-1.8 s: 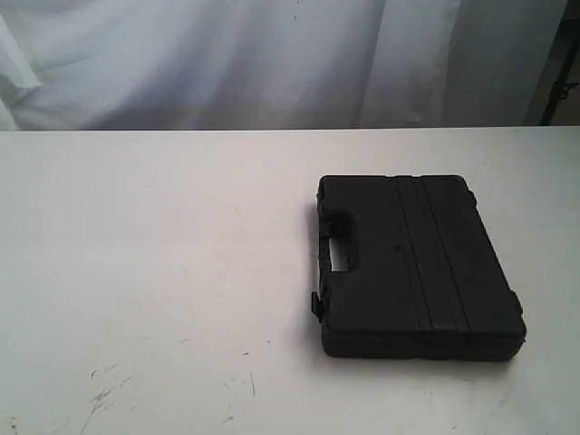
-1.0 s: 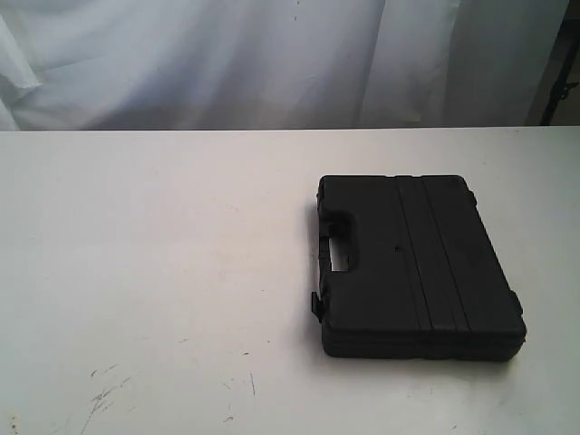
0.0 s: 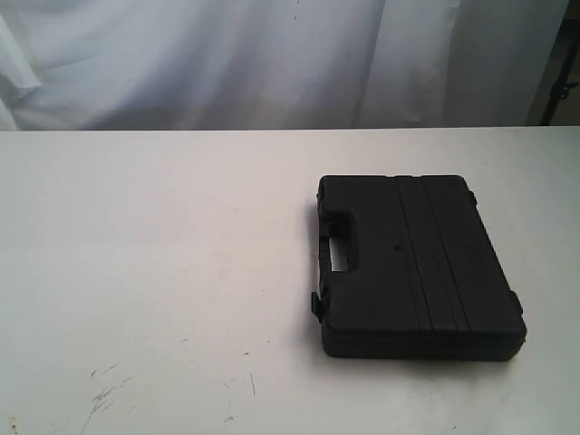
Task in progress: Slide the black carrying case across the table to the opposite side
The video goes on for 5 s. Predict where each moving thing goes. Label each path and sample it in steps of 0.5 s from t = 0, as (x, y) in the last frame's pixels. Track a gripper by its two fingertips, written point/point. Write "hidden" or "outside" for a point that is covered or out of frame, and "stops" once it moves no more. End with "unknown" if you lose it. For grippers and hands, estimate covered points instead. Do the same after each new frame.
black carrying case: (416, 267) (416, 267) (416, 267) (416, 267) (416, 267) (416, 267) (416, 267) (416, 267) (416, 267) (407, 270) (364, 273)
robot's right gripper: outside outside outside (413, 176)/(413, 176) (345, 210)/(345, 210) (321, 228)/(321, 228) (314, 237)/(339, 238) (311, 246)/(337, 247) (311, 253)/(332, 254) (309, 257)/(321, 257) (269, 259)/(282, 260)

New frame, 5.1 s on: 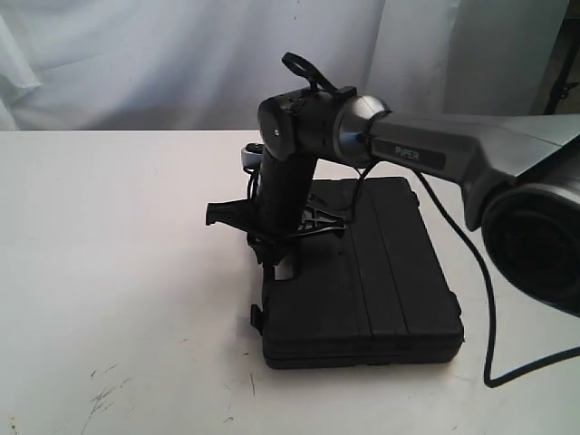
black carrying case: (354, 274) (316, 270) (288, 265) (281, 264) (274, 263) stops
robot's right gripper: (260, 257)/(273, 259) (223, 254)/(236, 256) (204, 246)/(217, 248) (187, 239)/(200, 242) (180, 231)/(207, 239) (237, 168)/(238, 168) (252, 105)/(252, 105) (301, 92)/(301, 92) (356, 86)/(356, 86) (381, 93)/(381, 93) (502, 118)/(502, 118)

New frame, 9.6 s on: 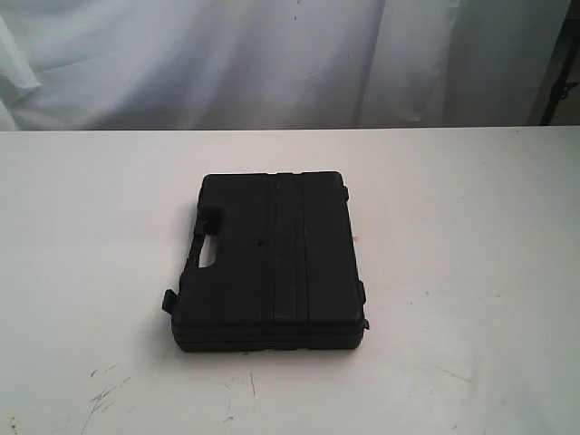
black carrying case: (271, 263) (271, 263) (271, 263) (271, 263) (271, 263) (271, 263) (271, 263) (271, 263) (271, 263) (268, 264) (229, 272)
robot's left gripper: outside outside outside (88, 199)/(88, 199) (164, 221)/(173, 221) (182, 243)/(204, 242) (193, 249)/(215, 250) (192, 249)/(213, 251) (192, 252)/(213, 254) (196, 251)/(209, 252) (162, 256)/(174, 257)

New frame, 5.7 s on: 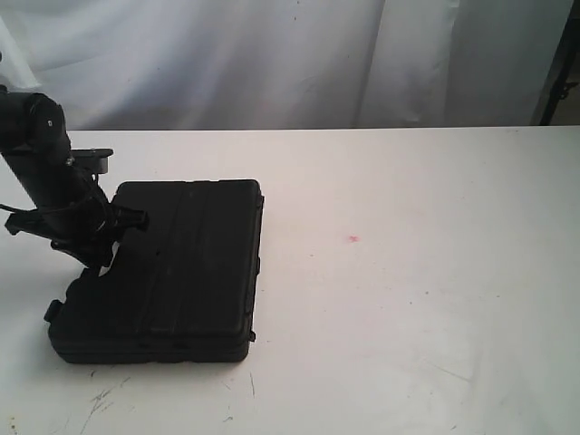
black carrying case: (166, 273) (137, 272) (127, 273) (121, 274) stops
robot's left gripper: (97, 264)/(110, 264) (63, 265)/(76, 265) (52, 261)/(65, 262) (36, 231)/(77, 233) (21, 117)/(21, 117) outside outside outside outside outside outside

